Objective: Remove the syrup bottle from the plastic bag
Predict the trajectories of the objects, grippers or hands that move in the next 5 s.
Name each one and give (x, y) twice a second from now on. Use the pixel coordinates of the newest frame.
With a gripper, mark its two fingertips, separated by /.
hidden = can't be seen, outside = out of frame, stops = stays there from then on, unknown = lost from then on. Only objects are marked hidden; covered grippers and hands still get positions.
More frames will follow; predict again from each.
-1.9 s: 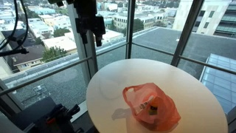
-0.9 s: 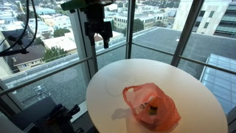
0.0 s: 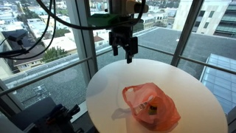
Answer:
gripper: (128, 63)/(116, 56) (128, 64)/(116, 57) (136, 71)/(124, 62) (143, 84)/(131, 73) (145, 98)/(134, 83) (147, 108)/(136, 91) (147, 112)/(137, 95) (152, 113)/(141, 96) (154, 106)/(142, 91) (153, 104)/(141, 90) (153, 108)/(142, 94)

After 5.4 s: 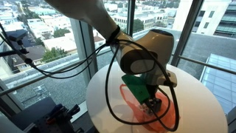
gripper: (150, 112)/(139, 98) (146, 115)/(136, 101) (149, 116)/(139, 102) (155, 114)/(144, 101) (161, 110)/(149, 98) (165, 109)/(152, 97) (170, 110)/(156, 98) (171, 113)/(158, 101) (165, 113)/(153, 101) (160, 112)/(149, 100) (159, 110)/(151, 101)

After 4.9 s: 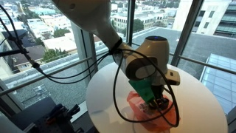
syrup bottle with yellow cap: (153, 105) (152, 104) (151, 104) (149, 99) (147, 90) (140, 80) (131, 74) (126, 74) (124, 76) (120, 78) (117, 80)
gripper: (160, 111)/(150, 100) (158, 108)/(152, 102) (158, 105)/(152, 99) (156, 100)/(151, 94) (153, 88)/(147, 83) (145, 74)/(139, 71) (134, 70)/(129, 67) (130, 71)/(124, 68) (128, 73)/(123, 70) (122, 74)/(116, 72) (121, 77)/(116, 75)

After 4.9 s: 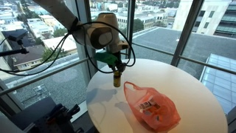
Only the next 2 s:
syrup bottle with yellow cap: (117, 79) (118, 82) (119, 84) stops
gripper: (120, 76)/(115, 74) (121, 79)/(116, 77) (123, 78)/(114, 75) (125, 75)/(114, 71) (124, 72)/(113, 68)

